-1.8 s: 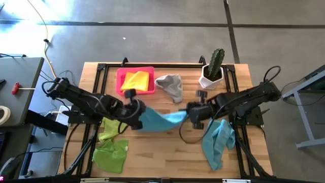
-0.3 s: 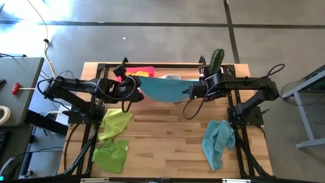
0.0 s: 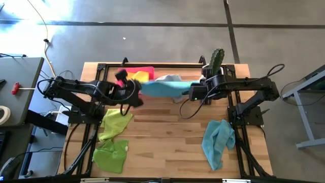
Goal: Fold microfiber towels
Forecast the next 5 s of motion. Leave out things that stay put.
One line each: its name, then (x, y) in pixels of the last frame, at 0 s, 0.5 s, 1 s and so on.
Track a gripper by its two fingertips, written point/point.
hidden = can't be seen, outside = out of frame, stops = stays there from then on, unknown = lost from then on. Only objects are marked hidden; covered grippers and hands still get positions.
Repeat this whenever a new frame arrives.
light blue microfiber towel: (169, 89) (170, 118) (171, 128) (171, 128) (171, 129) (171, 130) (171, 130) (172, 130) (172, 130) (172, 130) (172, 126)
robot's left gripper: (140, 84)/(140, 84) (146, 130)/(146, 130) (146, 144)/(146, 144) (145, 147)/(145, 147) (142, 145)/(142, 145) (143, 145)/(143, 145) (142, 145)/(142, 145) (143, 146)/(143, 146) (142, 146)/(142, 146) (143, 146)/(143, 146) (143, 137)/(143, 137)
robot's right gripper: (201, 85)/(201, 85) (196, 128)/(196, 128) (199, 146)/(199, 146) (200, 144)/(199, 141) (201, 146)/(201, 144) (202, 147)/(201, 144) (200, 156)/(199, 150) (198, 159)/(197, 153) (200, 157)/(199, 152) (201, 154)/(201, 153) (202, 140)/(202, 140)

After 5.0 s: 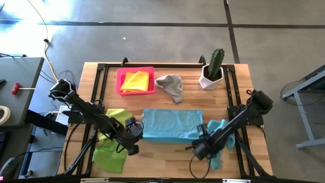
light blue microfiber towel: (172, 126) (171, 123) (171, 120) stops
robot's left gripper: (143, 137)/(143, 137) (145, 120)/(145, 120) (146, 110)/(146, 110) (146, 106)/(146, 106) (145, 105)/(146, 106) (147, 109)/(148, 114) (149, 115)/(149, 119) (145, 116)/(146, 120) (144, 121)/(144, 125) stops
robot's right gripper: (202, 140)/(202, 140) (200, 123)/(200, 123) (197, 115)/(197, 115) (197, 113)/(197, 113) (199, 112)/(198, 107) (202, 114)/(202, 109) (202, 118)/(205, 114) (200, 117)/(204, 114) (198, 118)/(202, 115) (194, 120)/(198, 117) (196, 120)/(196, 120)

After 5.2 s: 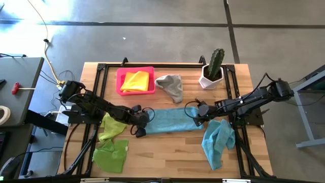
robot's left gripper: (145, 121)/(146, 125) (148, 124)/(148, 127) (147, 128)/(147, 132) (145, 129)/(145, 133) (146, 123)/(147, 127) (146, 122)/(147, 126) (147, 122)/(147, 125) (147, 122)/(147, 125) (147, 122)/(147, 126) (152, 131)/(152, 135) (159, 131)/(158, 136)
robot's right gripper: (196, 120)/(196, 120) (202, 116)/(202, 116) (200, 114)/(200, 114) (184, 115)/(184, 115) (172, 117)/(172, 117) (169, 118)/(169, 118) (165, 119)/(165, 119) (159, 122)/(161, 119) (171, 112)/(173, 108) (173, 123)/(173, 118) (181, 125)/(181, 120)

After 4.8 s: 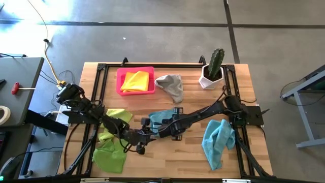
robot's left gripper: (157, 134)/(157, 139) (163, 130)/(162, 138) (162, 125)/(163, 132) (148, 120)/(153, 124) (147, 122)/(153, 124) (149, 126)/(154, 126) (151, 125)/(155, 126) (150, 121)/(155, 122) (150, 123)/(154, 124) (150, 122)/(154, 124) (146, 121)/(152, 123)
robot's right gripper: (177, 125)/(177, 120) (181, 128)/(182, 124) (186, 127)/(186, 122) (185, 124)/(184, 119) (186, 124)/(185, 119) (187, 126)/(186, 121) (186, 126)/(186, 122) (189, 125)/(188, 120) stops

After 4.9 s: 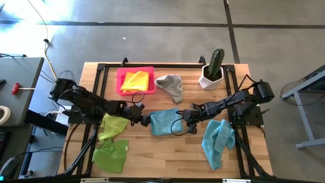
light blue microfiber towel: (166, 122) (166, 122) (166, 122) (166, 121) (168, 116) (166, 96) (161, 77) (147, 72) (138, 72) (141, 71) (141, 73)
gray microfiber towel: (171, 86) (171, 86) (171, 86) (171, 86) (171, 86) (170, 81) (169, 74) stops
robot's left gripper: (146, 120)/(151, 122) (151, 123)/(158, 122) (155, 122)/(161, 123) (157, 123)/(157, 123) (162, 115)/(162, 115) (165, 93)/(165, 93) (163, 73)/(163, 73) (138, 70)/(138, 70) (128, 68)/(128, 68) (143, 64)/(143, 64) (132, 73)/(132, 73)

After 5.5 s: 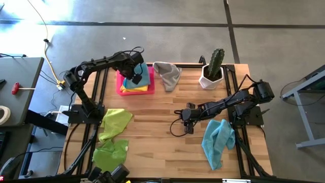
yellow-green microfiber towel: (114, 124) (114, 124) (114, 124) (114, 124) (114, 124) (114, 124) (124, 125) (136, 127) (143, 129) stops
robot's left gripper: (127, 77)/(128, 77) (121, 73)/(125, 76) (126, 75)/(130, 79) (138, 93)/(141, 98) (124, 130)/(127, 135) (117, 120)/(120, 124) (122, 120)/(125, 124) (153, 123)/(154, 128) (149, 138)/(149, 142) (147, 145)/(147, 150) (147, 146)/(146, 151)
robot's right gripper: (182, 123)/(182, 119) (182, 123)/(182, 119) (182, 123)/(182, 119) (182, 123)/(182, 119) (181, 123)/(181, 119) (180, 122)/(181, 119) (178, 122)/(180, 118) (171, 129)/(170, 124) (166, 139)/(164, 135) (162, 136)/(160, 132) (162, 135)/(161, 134)

